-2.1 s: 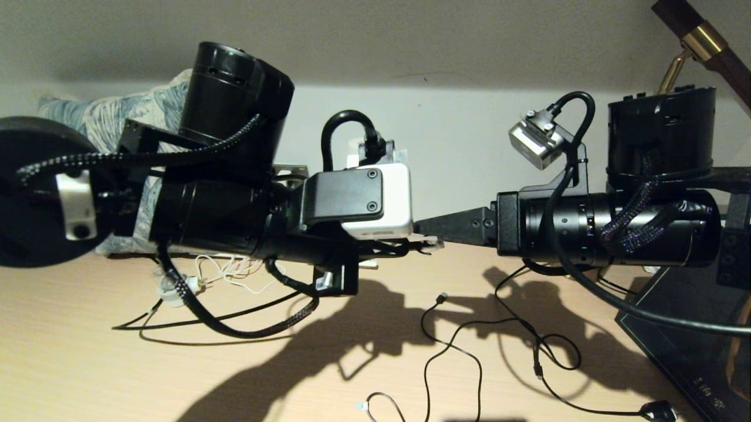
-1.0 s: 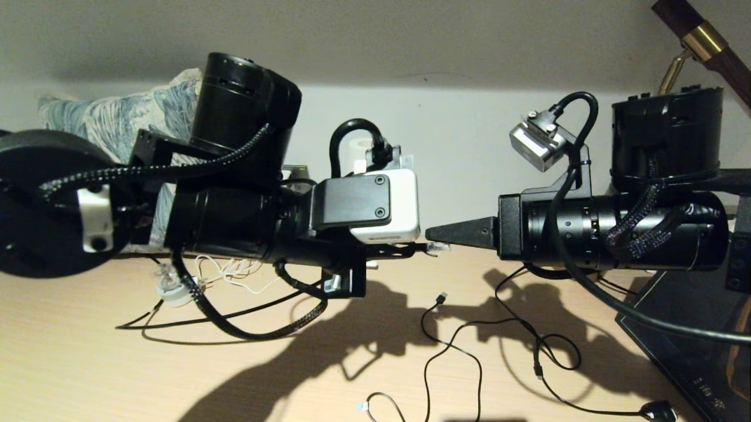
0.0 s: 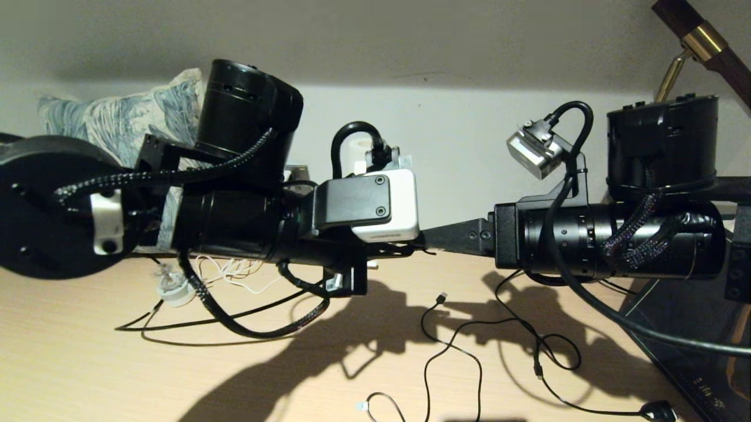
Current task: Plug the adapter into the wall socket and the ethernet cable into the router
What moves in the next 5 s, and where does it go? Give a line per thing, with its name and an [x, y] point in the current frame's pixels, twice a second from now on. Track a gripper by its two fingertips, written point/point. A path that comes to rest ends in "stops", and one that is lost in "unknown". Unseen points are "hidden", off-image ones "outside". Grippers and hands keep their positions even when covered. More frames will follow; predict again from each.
black ethernet cable: [272, 301] [276, 300] [276, 299] [276, 289] [283, 240] [301, 218] [305, 219] [305, 218] stops
robot's left gripper: [411, 248]/[412, 252] [414, 244]/[414, 248] [415, 243]/[415, 250] [411, 198]/[419, 255] [418, 131]/[433, 221] [435, 97]/[448, 205] [438, 96]/[451, 205] [444, 116]/[453, 191] [460, 160]/[460, 162] [459, 161]/[460, 165] [452, 119]/[460, 193]
robot's right gripper: [410, 243]/[438, 249] [425, 248]/[428, 249] [425, 249]/[428, 250] [430, 230]/[433, 233] [439, 162]/[440, 171] [455, 147]/[455, 157] [457, 147]/[457, 157] [458, 146]/[458, 156] [459, 145]/[459, 155] [460, 143]/[460, 154] [467, 143]/[467, 154]

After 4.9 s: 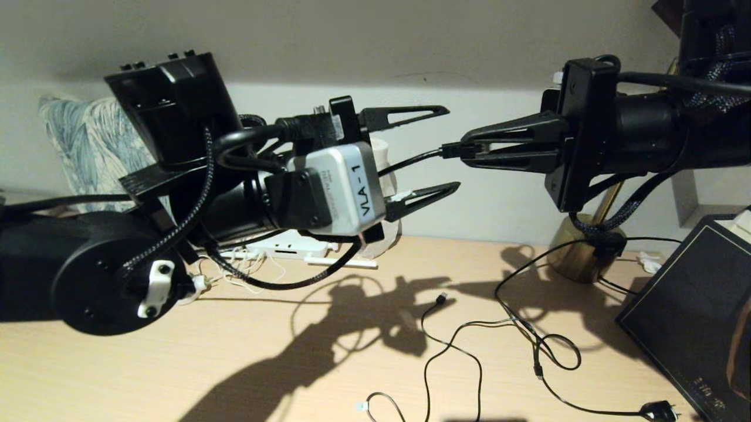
black ethernet cable: [311, 217] [311, 219] [310, 221] [310, 222] [311, 220] [277, 245] [225, 291] [204, 329] [201, 346] [199, 355] [198, 364]
robot's left gripper: [453, 124]/[460, 191] [451, 107]/[462, 204] [454, 103]/[465, 202] [459, 157]/[459, 161] [460, 156]/[460, 160] [439, 187]/[440, 191] [349, 203]/[351, 206] [314, 242]/[317, 242] [311, 265]/[313, 265] [294, 267]/[296, 266] [280, 281]/[282, 281]
robot's right gripper: [466, 143]/[466, 153] [470, 144]/[470, 155] [464, 150]/[464, 161] [463, 150]/[463, 161] [463, 147]/[463, 167] [488, 114]/[486, 186] [632, 201]/[637, 213] outside outside outside outside

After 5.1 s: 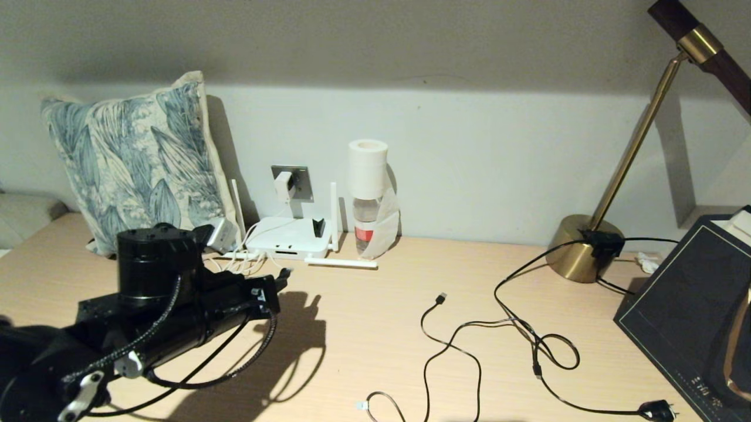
black ethernet cable: [197, 367] [174, 363] [162, 360] [162, 360] [160, 359] [158, 357] [160, 355] [165, 354] [168, 351] stops
robot's left gripper: [276, 286]/[279, 285] [272, 281]/[274, 281] [274, 268]/[276, 268] [274, 273]/[276, 273] [269, 276]/[271, 276] [270, 276]/[272, 276] [273, 277]/[275, 277] [275, 278]/[277, 278] [271, 274]/[272, 275] stops

